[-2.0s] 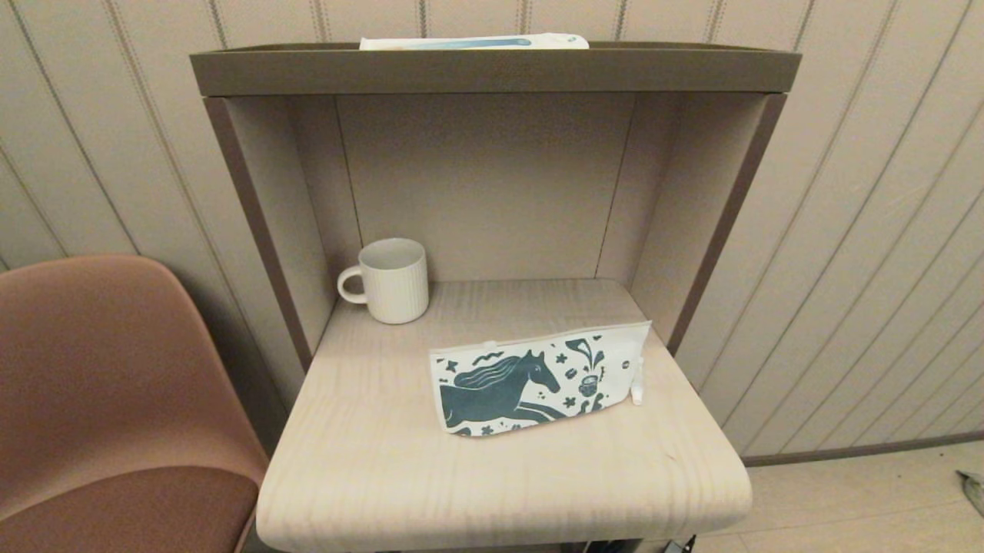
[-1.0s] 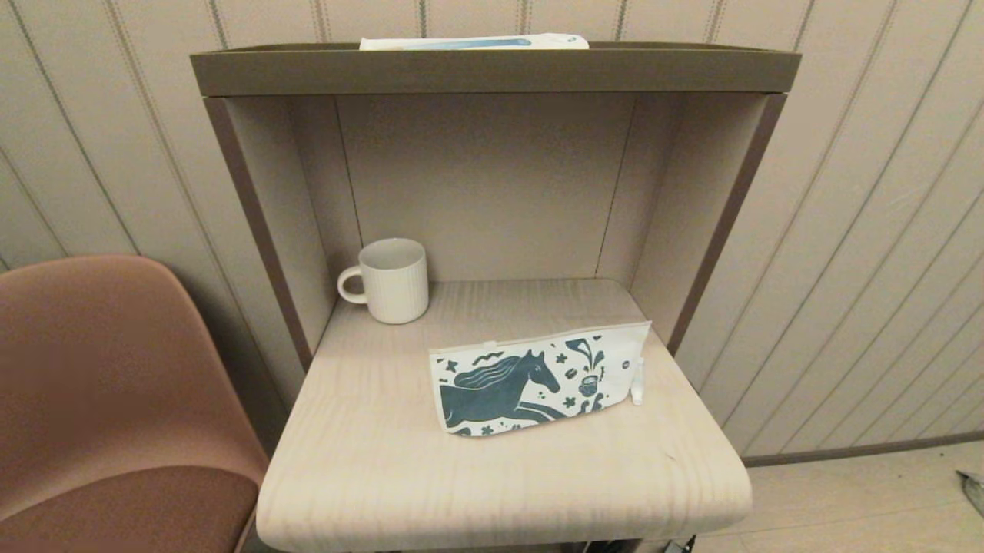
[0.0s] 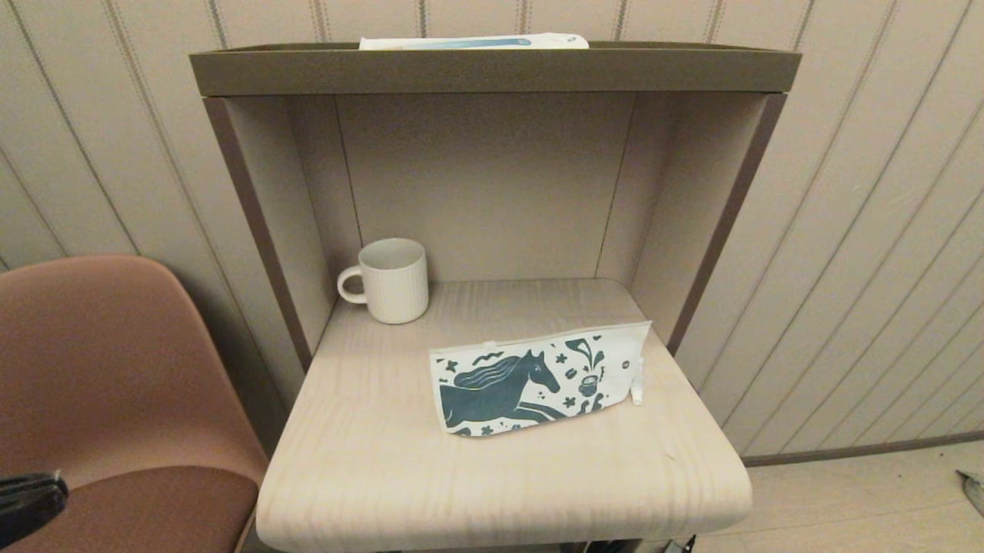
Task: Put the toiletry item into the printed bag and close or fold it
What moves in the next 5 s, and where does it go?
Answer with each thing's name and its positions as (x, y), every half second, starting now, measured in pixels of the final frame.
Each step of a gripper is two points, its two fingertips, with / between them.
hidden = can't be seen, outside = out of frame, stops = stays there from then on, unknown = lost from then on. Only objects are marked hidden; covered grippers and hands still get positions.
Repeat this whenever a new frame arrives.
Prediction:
robot's left gripper: (74, 491)/(72, 495) (269, 505)/(268, 509) (411, 389)/(426, 445) (445, 384)/(474, 455) (459, 379)/(495, 448) (470, 380)/(508, 443) (464, 365)/(503, 435) (406, 333)/(440, 394) (410, 351)/(442, 402) (428, 357)/(456, 403) (467, 361)/(498, 412)

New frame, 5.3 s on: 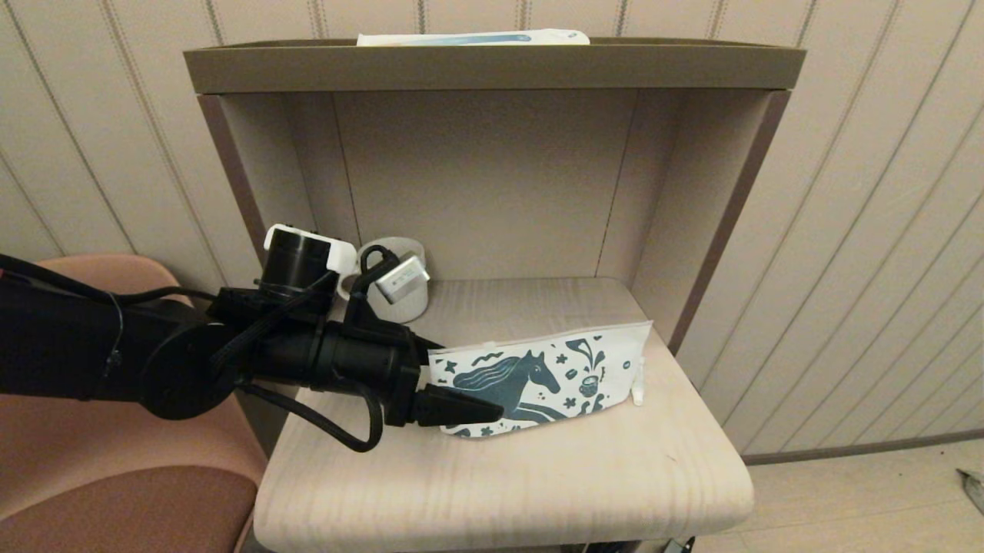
white horse-print zip bag: (538, 379) (538, 379) (538, 379) (538, 379) (540, 386) (541, 387) (539, 378) (538, 375) (587, 484) (668, 541) (670, 548)
robot's left gripper: (477, 367)/(509, 418) (476, 379)/(507, 432) (474, 379)/(505, 434) (481, 379)/(512, 432) (488, 390)/(503, 416) (498, 407)/(499, 408) (492, 376)/(493, 377) (479, 390)/(479, 392) (515, 483)/(515, 487) (577, 541)/(577, 547) outside
robot's right gripper: outside outside outside outside outside outside outside outside outside (960, 487)/(954, 479) (786, 523)/(750, 427)

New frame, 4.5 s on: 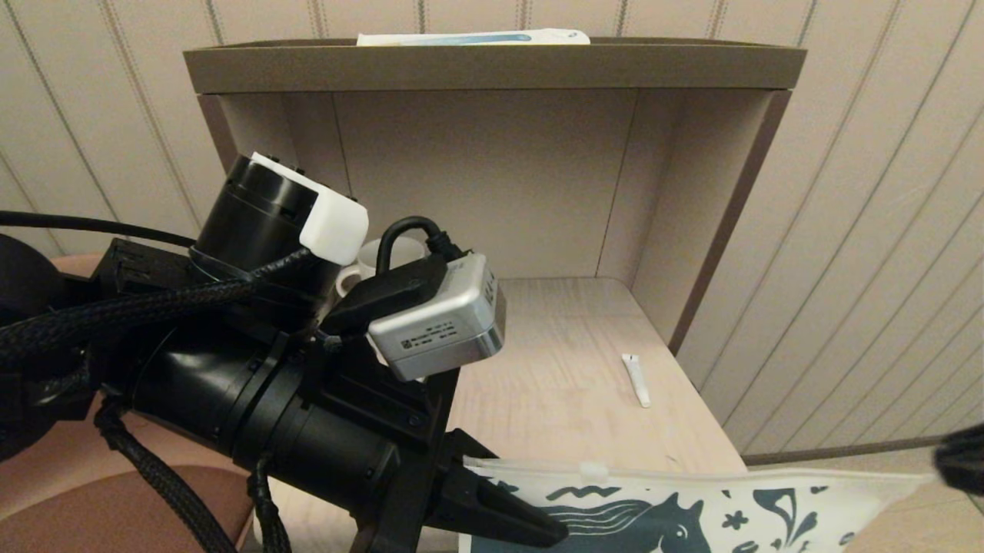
robot's left gripper: (577, 542)/(578, 547) outside outside outside stops
robot's right gripper: (933, 485)/(928, 478) (790, 536)/(748, 428) outside/(643, 403) outside/(581, 396) outside/(575, 430) outside/(577, 440) outside/(575, 458) outside/(568, 456) outside/(564, 455) outside/(560, 443) outside/(556, 435)

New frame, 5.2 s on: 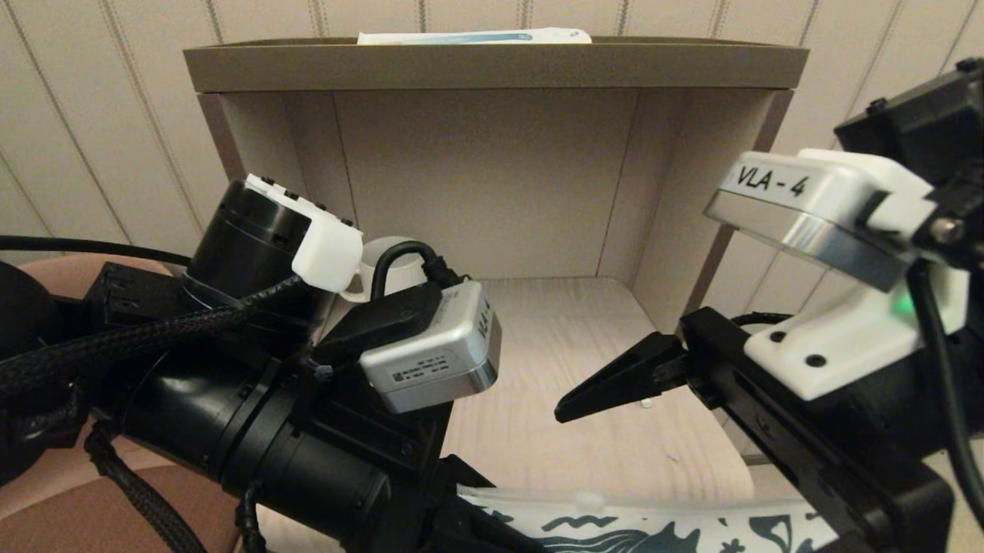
white horse-print zip bag: (669, 551) (667, 551) (664, 551) (658, 549) (655, 547) (655, 546) (656, 547) (652, 544) (649, 541) stops
robot's left gripper: outside outside outside outside outside outside outside (563, 544)/(563, 550) stops
robot's right gripper: outside/(552, 424) outside/(554, 429) outside/(561, 421) outside/(551, 415) outside/(552, 442) (566, 506)/(563, 493) (579, 512)/(576, 499) (639, 513)/(634, 500) (714, 482)/(710, 471) (783, 484)/(779, 473) (822, 479)/(818, 469)

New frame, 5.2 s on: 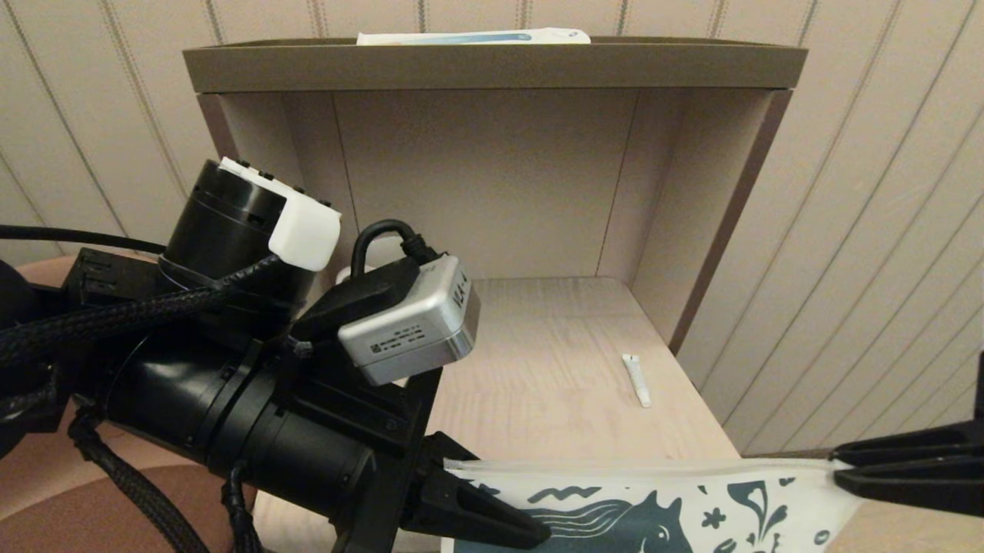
white horse-print zip bag: (641, 536) (640, 531) (630, 499) (619, 460) (602, 424) (553, 403) (530, 400) (534, 404) (536, 402) (531, 398) (526, 390)
robot's left gripper: (557, 540)/(558, 545) (557, 538)/(557, 543) (558, 536)/(559, 541) (563, 534)/(564, 539) (554, 427)/(555, 431) (489, 400)/(490, 403) (482, 412)/(483, 415) (486, 412)/(487, 415) (486, 418)/(487, 421) (481, 409)/(481, 412) (474, 404)/(474, 407)
robot's right gripper: (833, 476)/(829, 466) (843, 468)/(840, 458) (843, 465)/(838, 448) (855, 493)/(825, 397) (865, 339)/(839, 296) (806, 263)/(805, 267) (738, 229)/(783, 257) (681, 296)/(685, 296) (641, 318)/(666, 317) (623, 337)/(673, 332) (615, 348)/(678, 337)

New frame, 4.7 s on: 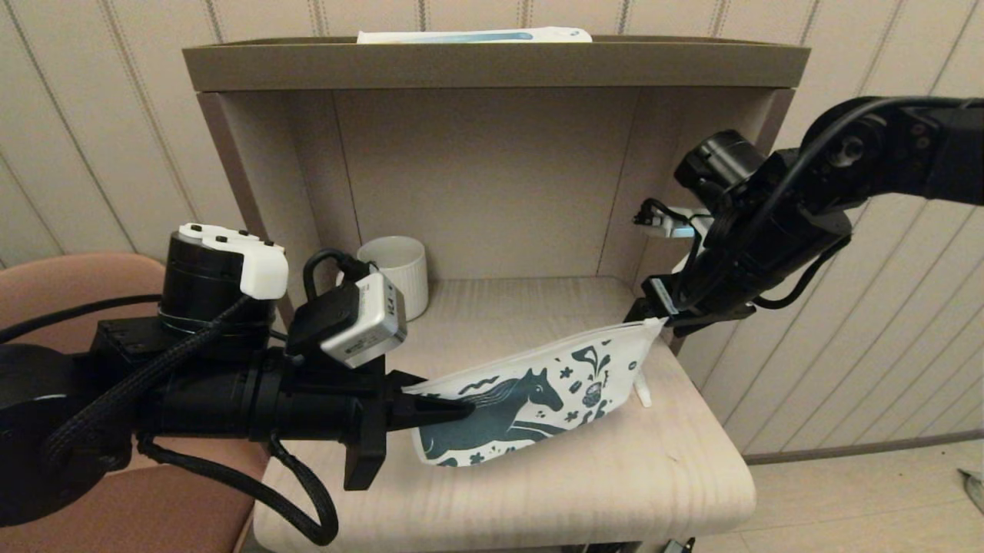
white horse-print zip bag: (529, 396) (525, 386) (523, 384) (523, 384) (526, 386) (526, 387) (524, 384) (526, 388) (532, 399) (538, 409) (534, 422)
small white toothpaste tube: (637, 379) (637, 379) (637, 379) (637, 379) (637, 379) (637, 379) (637, 380) (647, 380) (706, 345) (758, 312) (711, 307)
robot's right gripper: (621, 342)/(677, 335) (614, 350)/(678, 338) (607, 368)/(675, 352) (608, 380)/(676, 362) (609, 389)/(678, 371) (610, 390)/(678, 371) (635, 385)/(648, 381) (639, 383)/(643, 382) (685, 352)/(688, 351) (756, 319)/(759, 317) (705, 292)/(708, 290)

